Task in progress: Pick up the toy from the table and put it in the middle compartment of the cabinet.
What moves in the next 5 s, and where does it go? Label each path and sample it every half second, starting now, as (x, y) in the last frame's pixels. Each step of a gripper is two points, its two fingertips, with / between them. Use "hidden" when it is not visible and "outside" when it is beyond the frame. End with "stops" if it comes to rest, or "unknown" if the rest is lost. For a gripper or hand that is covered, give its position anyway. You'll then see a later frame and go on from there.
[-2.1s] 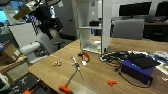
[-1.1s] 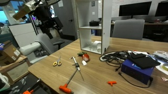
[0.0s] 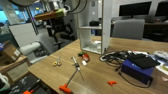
red plush radish toy with green leaves: (85, 57) (85, 57) (85, 57) (85, 57) (85, 57) (85, 57) (84, 57) (85, 53) (86, 46) (87, 38) (82, 27)
gripper: (70, 40)/(58, 42) (86, 47)/(75, 49) (95, 57)/(86, 60) (97, 60)/(88, 62) (95, 59)/(87, 61) (93, 61)/(86, 63) (91, 60)/(83, 62) (87, 59)/(82, 60) (85, 53)/(84, 53) (88, 39)/(87, 40) (83, 27)/(82, 28)

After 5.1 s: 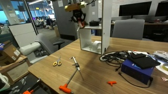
red plush radish toy with green leaves: (81, 23) (82, 22) (86, 20) (90, 21) (95, 22) (95, 23) (95, 24) stops
gripper: (82, 26)/(81, 26) (83, 24)/(82, 24) (87, 22)/(86, 22) (93, 20)/(92, 21) (98, 23)/(96, 23) (99, 24)/(95, 25) (100, 23)/(92, 25) (100, 23)/(93, 24) (101, 22)/(93, 24) (101, 22)/(93, 24) (101, 23)/(94, 26)

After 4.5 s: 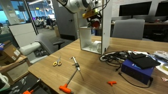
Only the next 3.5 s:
gripper: (101, 22)/(93, 25) (101, 23)/(94, 26) (103, 21)/(96, 26) (95, 19)/(87, 23) (74, 11)/(66, 13) (55, 1)/(46, 3) outside outside

